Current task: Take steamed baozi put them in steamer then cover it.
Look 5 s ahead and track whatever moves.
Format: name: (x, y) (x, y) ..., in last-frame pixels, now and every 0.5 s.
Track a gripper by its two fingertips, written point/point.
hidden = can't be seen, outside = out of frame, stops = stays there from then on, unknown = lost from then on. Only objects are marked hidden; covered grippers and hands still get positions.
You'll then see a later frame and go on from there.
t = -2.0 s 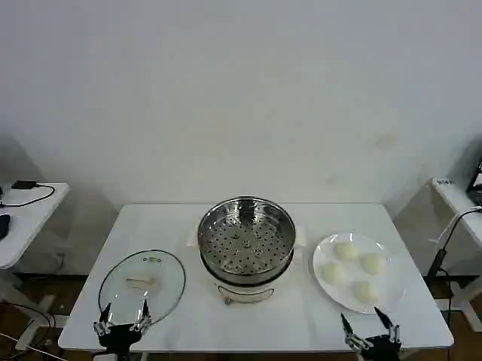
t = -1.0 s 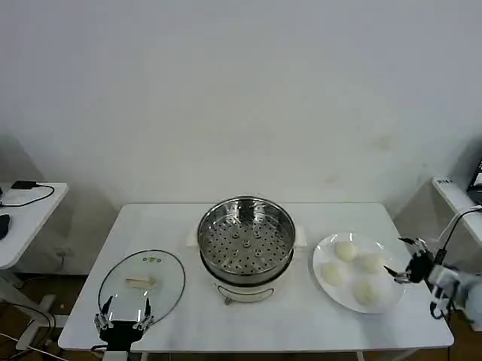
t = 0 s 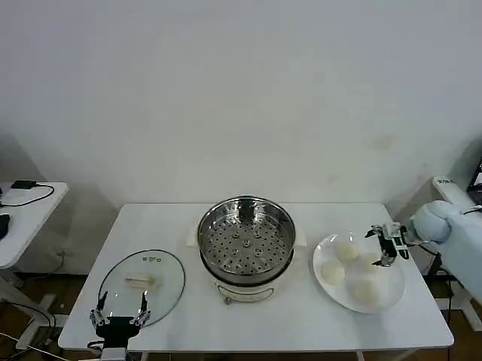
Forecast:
white baozi: (346, 250) (346, 250) (345, 249) (345, 248) (340, 210) (312, 183) (261, 188) (243, 207) (244, 214) (243, 218) (242, 218)
left gripper: (107, 291)/(144, 292) (106, 292)/(143, 293) (106, 293)/(142, 294) (105, 294)/(142, 296) (104, 292)/(140, 293) (102, 290)/(138, 292) (99, 292)/(135, 292) (98, 295)/(135, 295) (98, 296)/(134, 296) (101, 296)/(137, 296) (110, 295)/(146, 296)
right gripper: (372, 264)/(365, 237) (358, 263)/(350, 238) (352, 259)/(346, 238) (349, 256)/(346, 239) (343, 218)/(339, 202) (314, 192)/(308, 175) (266, 195)/(256, 179) (252, 212)/(238, 197) (252, 218)/(237, 204) (264, 225)/(250, 209) (294, 235)/(281, 213)

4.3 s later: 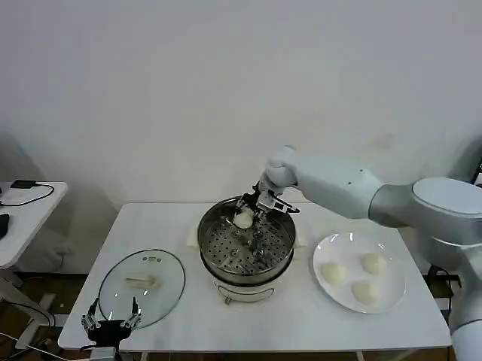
white baozi: (333, 273) (333, 273) (333, 273) (333, 273) (333, 273) (333, 272) (337, 266) (340, 261) (337, 226) (306, 207) (255, 207)
left gripper: (98, 297)/(134, 296) (107, 296)/(142, 296) (115, 294)/(151, 295) (124, 293)/(159, 295) (124, 295)/(158, 297) (124, 297)/(158, 298) (125, 295)/(160, 297) (127, 294)/(161, 296) (129, 290)/(163, 292) (124, 285)/(159, 287) (114, 282)/(148, 284)
right gripper: (252, 222)/(237, 208) (282, 231)/(268, 212) (312, 240)/(299, 216) (341, 249)/(331, 220) (344, 269)/(334, 241) (345, 284)/(337, 257) (344, 278)/(338, 254) (343, 272)/(338, 251) (340, 238)/(336, 217) (309, 218)/(305, 197) (264, 214)/(255, 196)

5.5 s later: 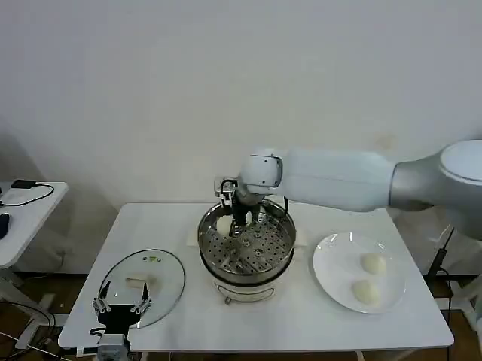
white baozi: (227, 225) (221, 235) (221, 238) stops
white baozi: (365, 292) (365, 292) (365, 292) (365, 292) (365, 292) (365, 292) (365, 292) (365, 292) (365, 291) (365, 291) (362, 275)
left gripper: (110, 281)/(145, 282) (109, 281)/(145, 281) (109, 280)/(145, 281) (111, 280)/(147, 281) (121, 283)/(156, 286) (131, 287)/(165, 290) (130, 289)/(164, 294) stops
right gripper: (233, 235)/(224, 214) (227, 246)/(216, 225) (230, 244)/(215, 222) (243, 244)/(227, 220) (305, 254)/(293, 227) (366, 265)/(359, 233) (375, 289)/(364, 257) (374, 301)/(363, 270) (373, 302)/(364, 274) (370, 301)/(363, 278) (366, 284)/(360, 264)

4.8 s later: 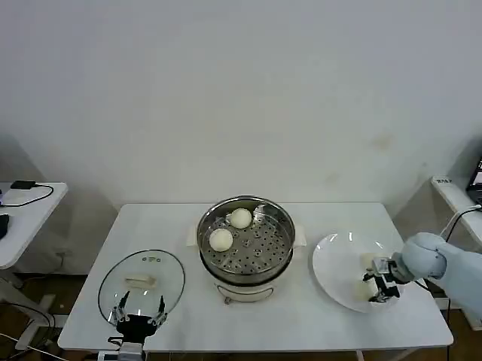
white baozi: (365, 290) (358, 251) (350, 211) (289, 212) (250, 232) (244, 251) (247, 256) stops
left gripper: (129, 291)/(162, 295) (126, 287)/(160, 291) (123, 284)/(157, 287) (119, 281)/(154, 284) (115, 282)/(150, 284) (117, 283)/(152, 285) (117, 282)/(152, 284) (117, 281)/(152, 284) (117, 277)/(153, 280) (125, 271)/(159, 277) (136, 266)/(168, 276)
right gripper: (369, 300)/(363, 280) (361, 261)/(356, 241) (353, 221)/(349, 202) (297, 221)/(287, 201) (260, 240)/(245, 221) (257, 254)/(239, 239) (260, 258)/(240, 245) (264, 259)/(238, 244) (274, 245)/(244, 226) (313, 241)/(288, 218) (368, 251)/(352, 222)

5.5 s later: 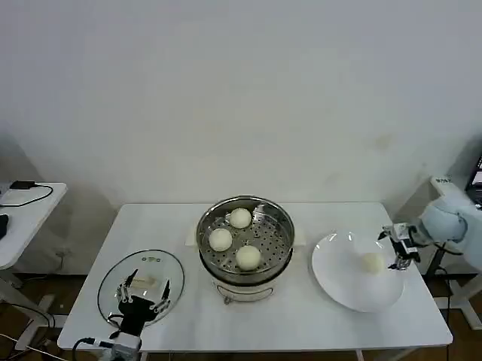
white baozi: (373, 262) (373, 262) (371, 262) (364, 243) (357, 224) (329, 211) (270, 208) (262, 218) (263, 225) (265, 229) (265, 230)
right gripper: (388, 268)/(378, 239) (385, 274)/(378, 247) (375, 274)/(370, 249) (367, 253)/(363, 231) (359, 232)/(356, 214) (331, 218)/(329, 202) (272, 215)/(270, 198) (268, 227)/(260, 210) (268, 235)/(259, 218) (270, 237)/(261, 218) (272, 232)/(266, 210)

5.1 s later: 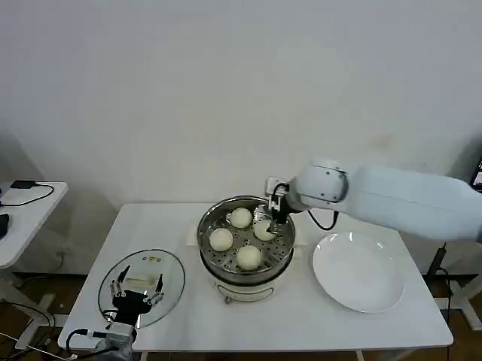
round glass lid: (142, 289) (142, 289) (142, 289) (142, 289) (142, 289) (142, 289) (142, 289) (142, 288) (142, 286) (139, 280) (136, 271)
left gripper: (130, 265)/(161, 274) (131, 269)/(163, 276) (124, 265)/(156, 274) (117, 258)/(141, 273) (125, 262)/(139, 281) (128, 262)/(137, 282) (129, 256)/(136, 280) (133, 254)/(138, 279) (138, 259)/(139, 278) (136, 256)/(136, 270) (130, 246)/(131, 260)
right gripper: (273, 232)/(267, 208) (277, 211)/(282, 174) (279, 189)/(307, 168) (388, 223)/(427, 216) (438, 262)/(477, 260) (448, 275)/(480, 274) (450, 278)/(480, 277) (451, 280)/(480, 279) (451, 280)/(480, 278) (446, 278)/(480, 276) (438, 275)/(480, 272)

